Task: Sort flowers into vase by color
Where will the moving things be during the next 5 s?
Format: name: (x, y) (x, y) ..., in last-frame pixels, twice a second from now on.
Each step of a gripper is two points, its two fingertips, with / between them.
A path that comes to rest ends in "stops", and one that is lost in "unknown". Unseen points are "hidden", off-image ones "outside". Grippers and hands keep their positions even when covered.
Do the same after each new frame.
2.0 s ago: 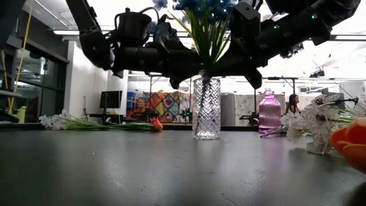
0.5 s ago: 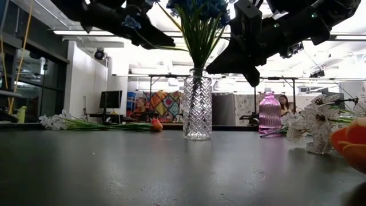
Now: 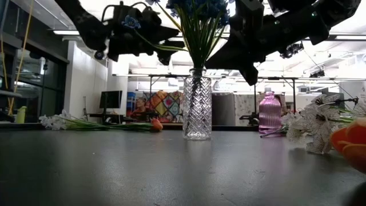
clear glass vase: (197, 106) (197, 106) (198, 106) (199, 105) (198, 105) (197, 105) (198, 105) (210, 116) stops
blue flower bunch: (198, 33) (198, 33) (199, 32) (199, 30) (199, 29) (197, 28) (197, 39) (206, 74) stops
left gripper: (185, 45)/(180, 31) (192, 44)/(185, 28) (195, 44)/(189, 30) (197, 44)/(192, 34) (198, 46)/(194, 39) (198, 49)/(197, 45) (198, 59)/(197, 56) (198, 60)/(198, 57) stops
right gripper: (205, 64)/(206, 68) (204, 64)/(205, 68) (204, 64)/(206, 68) (205, 64)/(206, 68) (203, 59)/(205, 62) (201, 50)/(202, 54) (198, 44)/(200, 48) (200, 41)/(202, 46) (210, 37)/(214, 44) (214, 64)/(230, 86) (198, 78)/(225, 106)

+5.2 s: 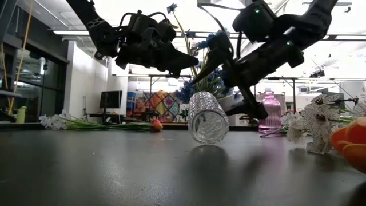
clear glass vase: (207, 117) (195, 117) (197, 113) (201, 104) (208, 93) (212, 86) (205, 96) (200, 105) (201, 110) stops
blue flower bunch: (206, 72) (203, 72) (196, 70) (191, 60) (193, 52) (195, 47) (197, 45) (199, 48) (201, 54) (203, 53) (204, 53)
left gripper: (198, 62)/(198, 60) (198, 62)/(198, 60) (200, 53)/(198, 47) (189, 46)/(189, 29) (179, 39)/(177, 22) (171, 31)/(167, 17) (171, 14)/(164, 6) outside outside outside outside
right gripper: (192, 83)/(223, 114) (178, 96)/(207, 117) (179, 92)/(207, 110) (182, 81)/(210, 98) (189, 70)/(215, 82) (194, 64)/(219, 72) (192, 79)/(211, 80) (190, 93)/(207, 90) (190, 97)/(209, 93) (200, 94)/(217, 91) (219, 68)/(230, 68)

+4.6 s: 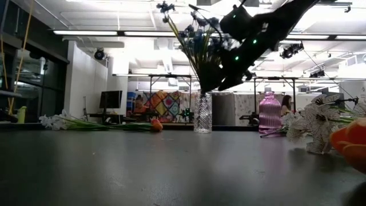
pink glass vase: (270, 113) (270, 113) (270, 113) (270, 113) (270, 113) (270, 113) (270, 113) (270, 113) (270, 113) (270, 113) (252, 114)
left gripper: outside outside (170, 47)/(170, 44) (188, 65)/(187, 62) (190, 66)/(189, 64) (195, 66)/(189, 54) (197, 65)/(188, 46) (194, 64)/(187, 44) (192, 66)/(186, 45) stops
right gripper: (202, 93)/(218, 90) (224, 62)/(233, 63) (242, 36)/(246, 40) (243, 33)/(246, 37) (243, 33)/(245, 37) (243, 33)/(245, 37) (243, 33)/(245, 37) (241, 38)/(243, 41) (236, 38)/(238, 40) (243, 84)/(246, 85) (223, 88)/(225, 89)

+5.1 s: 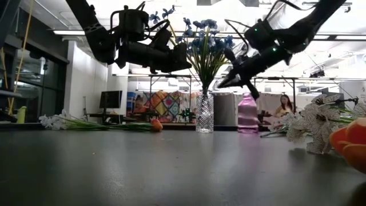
white flower bunch: (288, 125) (288, 125) (288, 125) (288, 125) (288, 125) (288, 125) (286, 114) (273, 60) (248, 44) (241, 46) (242, 49)
left gripper: (192, 66)/(186, 46) (192, 66)/(186, 46) (190, 64)/(184, 39) (163, 67)/(167, 56) (154, 70)/(160, 61) (152, 72)/(158, 62) (152, 70)/(158, 60) (153, 71)/(159, 61) (166, 45)/(169, 29) (172, 16)/(168, 4) (173, 11)/(167, 0)
right gripper: (217, 86)/(220, 88) (237, 80)/(239, 82) (247, 64)/(249, 66) (260, 71)/(266, 73) (267, 97)/(286, 99) (271, 124)/(297, 124) (278, 121)/(287, 121) (268, 71)/(271, 73) (245, 54)/(249, 57) (237, 58)/(241, 60) (238, 58)/(243, 60)

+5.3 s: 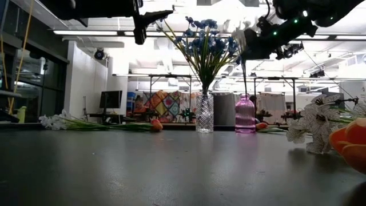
white flower bunch: (243, 50) (242, 76) stops
orange tulip: (129, 126) (129, 126) (129, 126) (129, 126) (129, 126) (129, 126) (129, 126) (129, 127) (128, 127) (123, 128) (117, 129)
left gripper: (173, 11)/(167, 0) (172, 7)/(166, 0) outside outside (114, 100)/(127, 97) (112, 120)/(124, 120) (113, 127)/(125, 126) (121, 122)/(134, 121) (129, 118)/(143, 115) (122, 109)/(138, 106) (110, 99)/(128, 96)
right gripper: (239, 56)/(245, 59) (242, 48)/(253, 53) (258, 19)/(267, 26) (259, 23)/(268, 31) (255, 36)/(264, 43) (249, 45)/(258, 52) stops

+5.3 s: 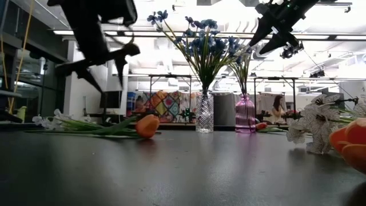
white flower bunch: (78, 125) (78, 125) (78, 125) (78, 125) (78, 125) (80, 124) (93, 112) (113, 62) hidden hidden hidden
left gripper: (103, 93)/(122, 89) (104, 106)/(120, 103) (105, 119)/(119, 117) (107, 126)/(119, 124) (109, 128)/(120, 126) (111, 129)/(116, 128) (112, 120)/(116, 118) (117, 74)/(120, 73) outside outside outside
right gripper: (249, 46)/(259, 54) (251, 48)/(261, 55) (253, 50)/(264, 57) (254, 50)/(265, 57) (254, 50)/(266, 57) (254, 50)/(265, 57) (253, 48)/(264, 56) (248, 39)/(257, 49) outside outside outside

